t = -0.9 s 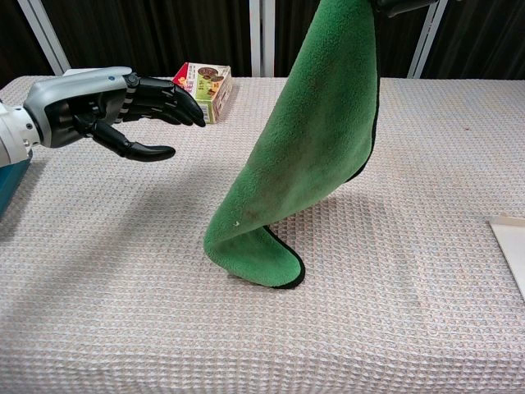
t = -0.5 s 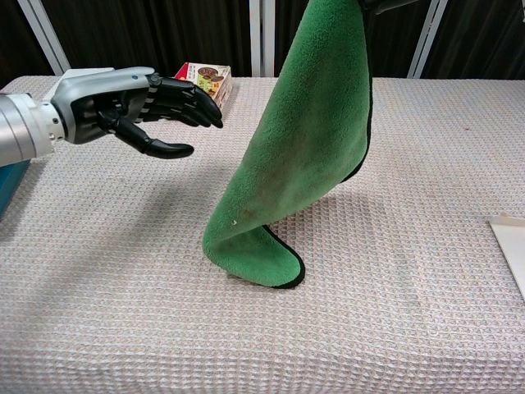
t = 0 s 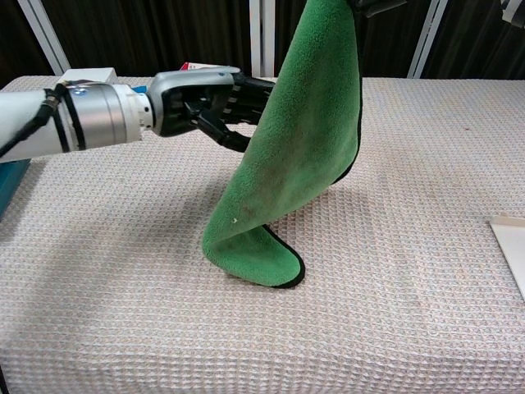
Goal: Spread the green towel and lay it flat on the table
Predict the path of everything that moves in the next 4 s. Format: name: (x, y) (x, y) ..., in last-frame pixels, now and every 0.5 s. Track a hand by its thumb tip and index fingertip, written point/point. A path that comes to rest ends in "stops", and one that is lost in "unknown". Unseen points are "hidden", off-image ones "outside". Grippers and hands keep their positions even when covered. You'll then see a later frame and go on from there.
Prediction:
green towel with gray backing: (292, 148) (290, 149) (284, 151) (265, 134) (241, 94) (214, 52) (220, 140) (220, 179) (215, 197)
left robot hand: (271, 149)/(299, 127) (273, 174)/(300, 149) (257, 188)/(267, 176) (207, 143)/(211, 129) (176, 116)/(178, 102) outside (80, 130)/(84, 117) (77, 196)/(84, 183) (74, 230)/(89, 213)
right robot hand: outside outside outside outside outside outside (325, 26)/(317, 45) (335, 110)/(327, 135) (331, 178)/(324, 191)

